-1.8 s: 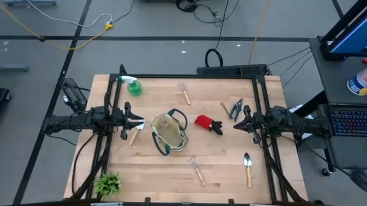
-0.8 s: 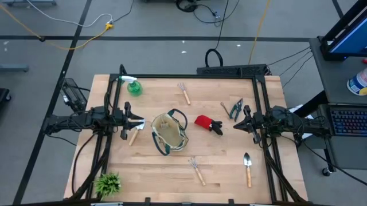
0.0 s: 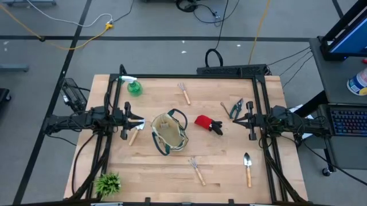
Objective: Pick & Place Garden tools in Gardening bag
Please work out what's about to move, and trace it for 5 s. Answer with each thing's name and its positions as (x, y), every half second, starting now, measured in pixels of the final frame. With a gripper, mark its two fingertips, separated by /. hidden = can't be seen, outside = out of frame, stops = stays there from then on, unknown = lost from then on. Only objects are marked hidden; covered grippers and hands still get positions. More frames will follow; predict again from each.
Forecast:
robot's left gripper: (144, 119)/(143, 123) (144, 119)/(143, 122) (108, 87)/(107, 90) (125, 78)/(127, 80) (135, 63)/(138, 66) (131, 61)/(134, 63) (131, 61)/(134, 63) (130, 63)/(135, 67) (129, 61)/(137, 68) (133, 69)/(139, 76) (130, 75)/(134, 84)
robot's right gripper: (232, 122)/(232, 122) (232, 121)/(232, 121) (232, 114)/(232, 114) (233, 110)/(233, 110) stops

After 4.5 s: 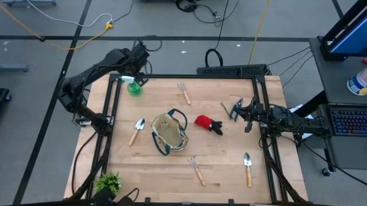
green spray bottle: (133, 86) (133, 86) (133, 86) (133, 86) (133, 86) (133, 86) (133, 86) (133, 86) (132, 84) (132, 83) (149, 86)
robot's left gripper: (133, 69)/(139, 76) (130, 75)/(134, 84) (128, 78)/(132, 87) (131, 76)/(134, 85) (130, 75)/(132, 84) (126, 73)/(129, 83) (126, 74)/(129, 83) (126, 76)/(128, 84) (127, 79)/(128, 81) (126, 82)/(126, 84) (139, 84)/(140, 86)

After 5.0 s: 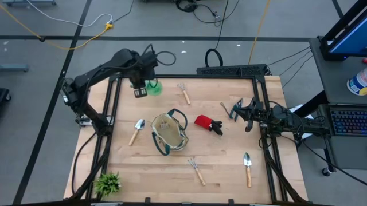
green spray bottle: (149, 86) (165, 88) (170, 107) (169, 121) (165, 124) (162, 123) (159, 125) (156, 127) stops
robot's left gripper: (139, 84)/(140, 86) (152, 86)/(152, 88) (155, 107)/(156, 108) (154, 120)/(155, 122) (152, 123)/(153, 125) (150, 121)/(151, 123) (149, 121)/(150, 123) (145, 125)/(146, 127) (145, 124)/(146, 126) (144, 119)/(147, 124) (146, 120)/(150, 127)

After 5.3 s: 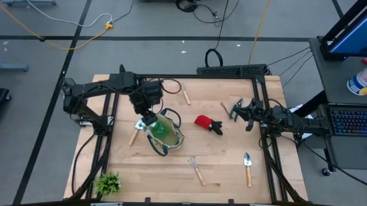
robot's left gripper: (144, 117)/(149, 123) (136, 101)/(140, 108) (135, 92)/(138, 99) (136, 99)/(137, 107) (139, 109)/(139, 117) (141, 112)/(140, 120) (139, 115)/(137, 123) (134, 115)/(132, 124) stops
robot's right gripper: (233, 109)/(233, 109) (235, 107)/(235, 107) (236, 105)/(236, 105) (235, 105)/(235, 105) (232, 108)/(232, 108) (229, 111)/(229, 110) (223, 112)/(224, 109) (218, 114)/(219, 108) (214, 121)/(215, 112) (210, 126)/(212, 115) (207, 127)/(209, 117)

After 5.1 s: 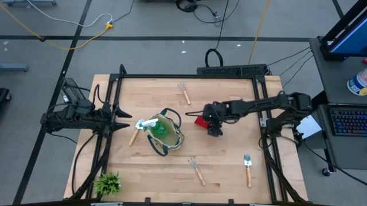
red and black glove: (209, 124) (209, 126) (209, 124) (204, 120) (196, 113) (191, 106) (186, 100) (187, 101) (188, 105) (189, 112) (189, 113)
robot's left gripper: (132, 117)/(130, 125) (132, 117)/(130, 125) (132, 117)/(130, 125) (132, 117)/(130, 126) (132, 118)/(129, 126) (128, 112)/(123, 119) (142, 109)/(137, 115) (157, 107)/(154, 112) (171, 105)/(170, 108) (178, 108)/(178, 109) (182, 113)/(182, 114)
robot's right gripper: (207, 127)/(209, 117) (208, 130)/(210, 121) (209, 129)/(210, 125) (204, 125)/(205, 123) (193, 116)/(193, 114) (184, 109)/(184, 107) (181, 101)/(181, 99) (183, 99)/(182, 97) (184, 102)/(183, 101) (184, 109)/(183, 109) (185, 110)/(184, 110)

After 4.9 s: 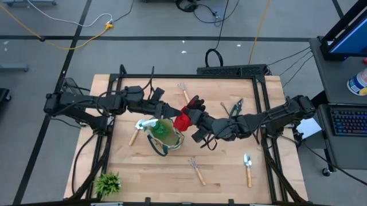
red and black glove: (189, 113) (189, 113) (189, 113) (189, 114) (188, 116) (188, 118) (188, 117) (185, 102) (171, 79) (153, 65) (154, 72)
robot's left gripper: (182, 113)/(182, 114) (184, 117)/(184, 118) (187, 121)/(187, 122) (188, 124)/(187, 125) (187, 126)/(187, 127) (186, 128)/(186, 129) (186, 127)/(186, 127) (185, 112)/(186, 112) (172, 83)/(172, 84) (156, 74)/(157, 76) (157, 85)/(157, 87)
robot's right gripper: (185, 110)/(184, 110) (184, 108)/(183, 108) (184, 108)/(183, 108) (184, 107)/(183, 107) (183, 109)/(182, 109) (183, 114)/(181, 113) (189, 112)/(188, 110) (195, 114)/(194, 111) (200, 113)/(201, 109) (199, 107)/(202, 103) (187, 108)/(190, 101)

